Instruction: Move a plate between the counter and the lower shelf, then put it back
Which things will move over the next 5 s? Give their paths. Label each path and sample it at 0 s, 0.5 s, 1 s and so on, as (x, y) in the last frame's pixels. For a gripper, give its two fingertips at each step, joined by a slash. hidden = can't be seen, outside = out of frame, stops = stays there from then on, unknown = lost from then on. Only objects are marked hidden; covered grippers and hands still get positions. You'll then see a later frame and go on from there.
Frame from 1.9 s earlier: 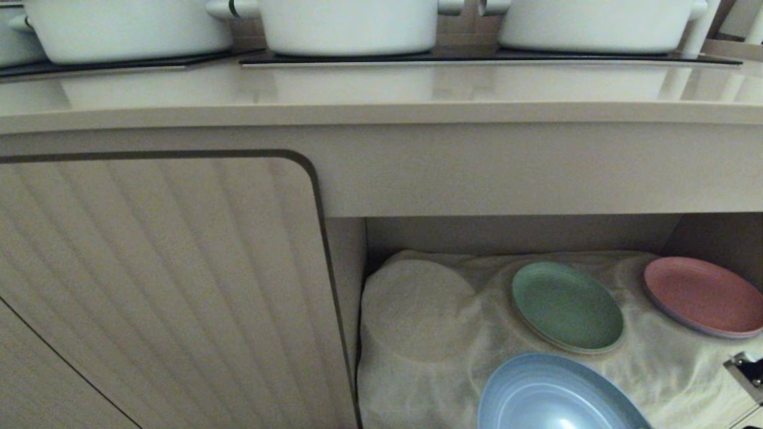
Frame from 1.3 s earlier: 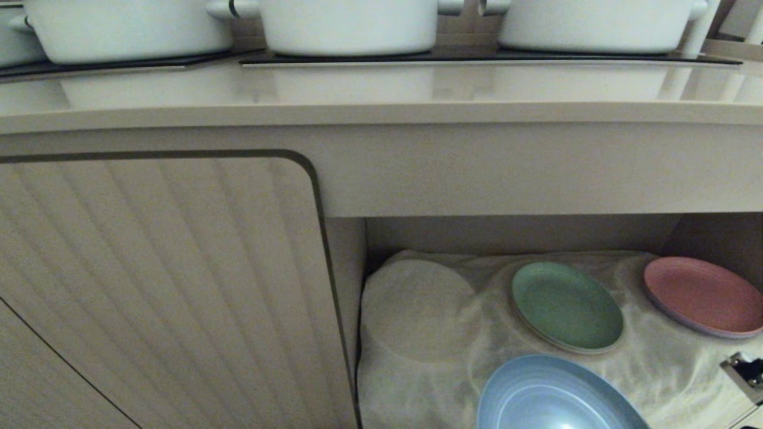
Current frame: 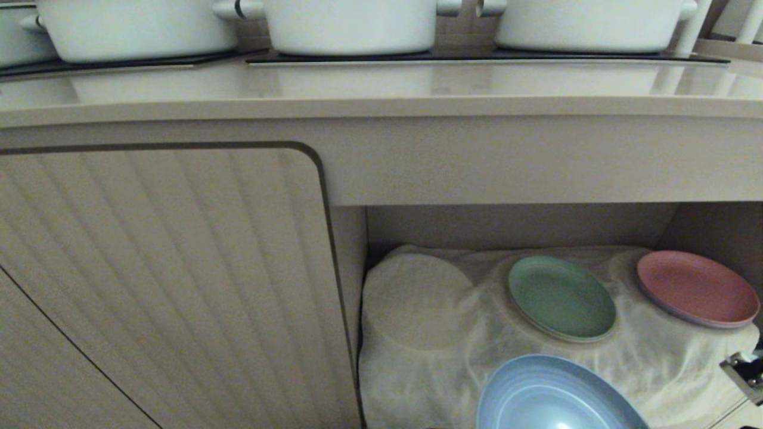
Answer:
blue plate: (568, 427) (568, 427) (568, 427) (568, 427) (569, 428) (569, 428) (570, 428) (569, 428) (571, 428) (581, 428) (585, 428)

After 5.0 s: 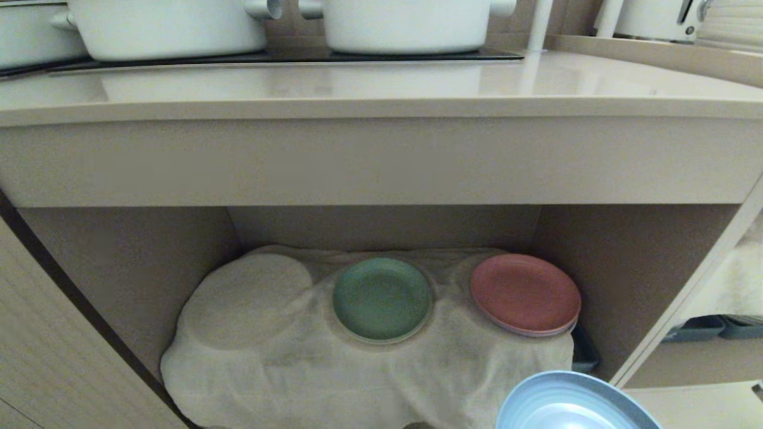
blue plate: (585, 428) (589, 428) (598, 428) (603, 428) stops

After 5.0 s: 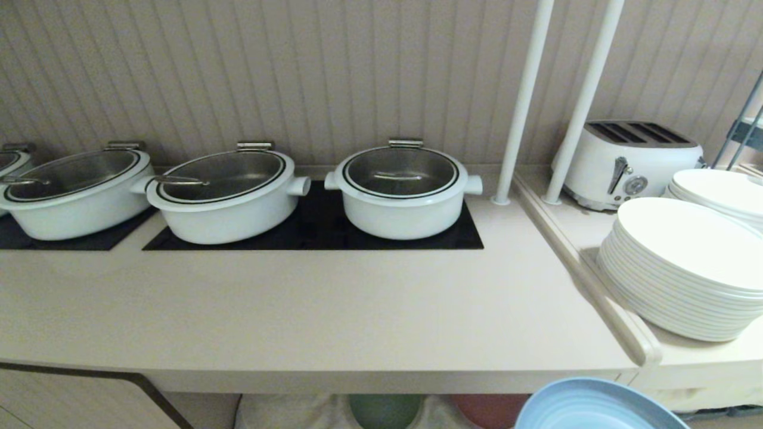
blue plate: (606, 428) (605, 428) (603, 428) (588, 417) (553, 371) (498, 350) (443, 330) (392, 311) (403, 306) (416, 297) (417, 295)
robot's right gripper: outside outside outside (670, 416)/(674, 416) (616, 351)/(620, 351) (532, 302)/(534, 303) (459, 295)/(462, 296) (443, 299)/(445, 299) (454, 297)/(457, 298) (464, 296)/(467, 297) (462, 297)/(469, 299)

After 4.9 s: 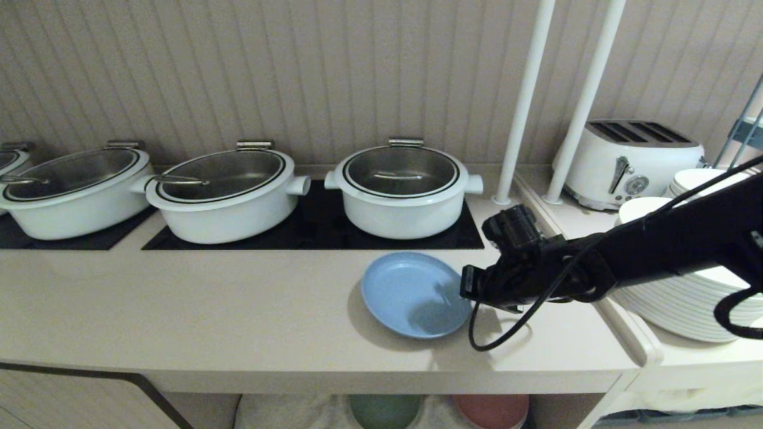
robot's right gripper: (464, 297)/(467, 298) (450, 286)/(478, 295) (447, 278)/(487, 290) (453, 278)/(499, 290) (465, 281)/(505, 292) (492, 289)/(494, 290) (519, 304)/(521, 304) (582, 325)/(584, 325) (683, 374)/(685, 374) (750, 422)/(753, 421) outside

